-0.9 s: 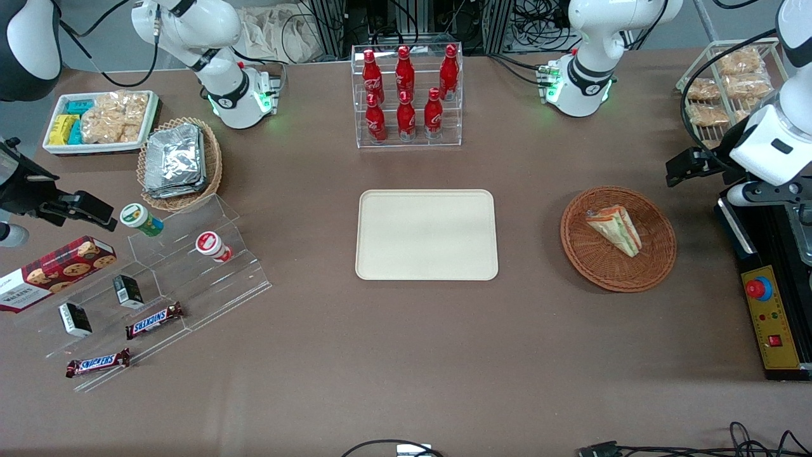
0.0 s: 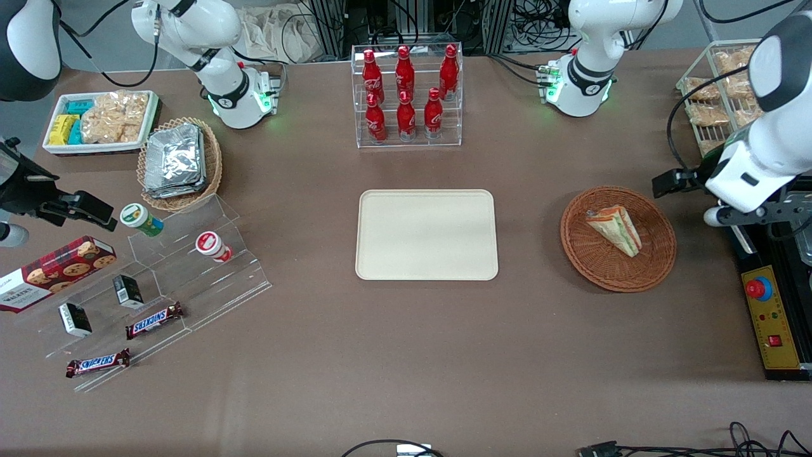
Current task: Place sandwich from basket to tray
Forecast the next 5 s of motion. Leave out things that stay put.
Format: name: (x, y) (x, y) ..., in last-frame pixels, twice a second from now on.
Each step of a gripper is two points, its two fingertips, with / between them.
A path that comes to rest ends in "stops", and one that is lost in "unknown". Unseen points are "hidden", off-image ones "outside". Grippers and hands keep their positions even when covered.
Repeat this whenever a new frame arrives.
wrapped triangular sandwich: (617, 228) (617, 228) (617, 228) (617, 228) (617, 228) (617, 228) (618, 228) (631, 226) (599, 225) (545, 220) (506, 219)
gripper: (657, 193)/(704, 189) (631, 212)/(669, 202) (623, 218)/(655, 203) (618, 226)/(645, 208) (610, 230)/(635, 212) (604, 231)/(627, 215) (609, 229)/(618, 222) (623, 221)/(630, 218) (593, 213)/(602, 211) (538, 199)/(544, 199) (504, 199)/(511, 200)

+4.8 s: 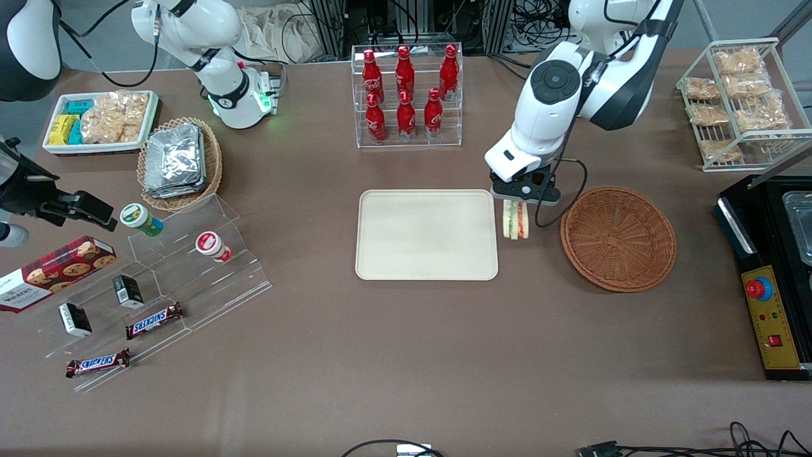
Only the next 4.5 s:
wrapped triangular sandwich: (515, 216) (487, 225) (477, 228) (467, 231) stops
gripper: (512, 197)/(519, 198) (485, 207)/(492, 208) (469, 219)/(475, 220) (464, 222)/(469, 223) (463, 222)/(470, 223) (453, 225)/(481, 227) (470, 246)/(507, 243) (514, 264)/(554, 254) (546, 259)/(587, 248) (600, 237)/(645, 229)

